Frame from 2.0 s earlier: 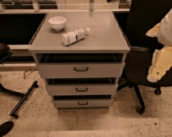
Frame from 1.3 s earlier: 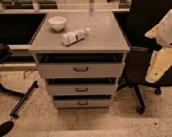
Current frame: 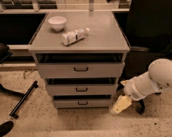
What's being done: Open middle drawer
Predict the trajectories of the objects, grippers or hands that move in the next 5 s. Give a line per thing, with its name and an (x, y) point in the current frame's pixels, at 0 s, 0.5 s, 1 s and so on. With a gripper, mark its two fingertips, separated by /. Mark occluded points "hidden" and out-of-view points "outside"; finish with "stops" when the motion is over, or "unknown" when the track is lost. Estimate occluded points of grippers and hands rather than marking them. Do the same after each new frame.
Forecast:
robot gripper: (121, 82)/(113, 112) (119, 82)/(111, 112) (112, 81)/(106, 110) (108, 82)/(102, 108) (105, 82)/(99, 107) (102, 83)/(97, 106) (99, 83)/(94, 106) (96, 82)/(91, 104) (94, 80)/(88, 103) (91, 78)/(86, 101) (91, 78)/(85, 99)

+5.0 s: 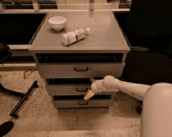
gray drawer with black handle: (82, 84) (82, 84) (82, 84) (81, 86) (82, 88) (81, 88) (81, 88) (82, 90) (82, 90) (82, 92) (82, 93)
robot gripper: (91, 78)/(85, 99) (91, 79)/(86, 99) (94, 80)/(89, 101) (96, 83)/(91, 103) (101, 87)/(95, 107) (101, 87)/(94, 108) (101, 88)/(94, 108) (101, 90)/(94, 110) (101, 90)/(94, 111) (101, 93)/(95, 114) (103, 98)/(96, 120)

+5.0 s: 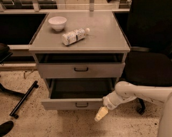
robot gripper: (103, 98)/(96, 120) (105, 102)/(98, 124) (103, 99)/(96, 122) (99, 94)/(93, 117) (97, 94)/(92, 116) (100, 97)/(94, 119) (103, 101)/(97, 124) (105, 102)/(98, 126) (101, 99)/(95, 122) (99, 98)/(94, 121) (102, 100)/(97, 123)

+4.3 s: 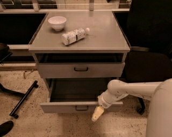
gray drawer with black handle: (82, 95) (82, 95) (82, 95) (82, 95) (81, 95) (81, 95) (81, 95) (82, 95) (82, 96) (82, 98) (82, 99)
robot gripper: (98, 97)/(94, 120) (101, 99)/(96, 123) (105, 101)/(99, 125) (107, 103)/(101, 127) (105, 100)/(98, 124) (105, 101)/(99, 124) (105, 100)/(98, 124) (103, 100)/(97, 124) (104, 102)/(98, 125) (105, 104)/(98, 127) (107, 107)/(99, 130)

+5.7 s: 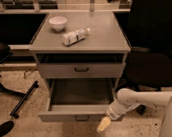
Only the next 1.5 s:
robot gripper: (108, 108)/(99, 131) (107, 109)/(99, 132) (107, 109)/(98, 133) (108, 112)/(99, 135)

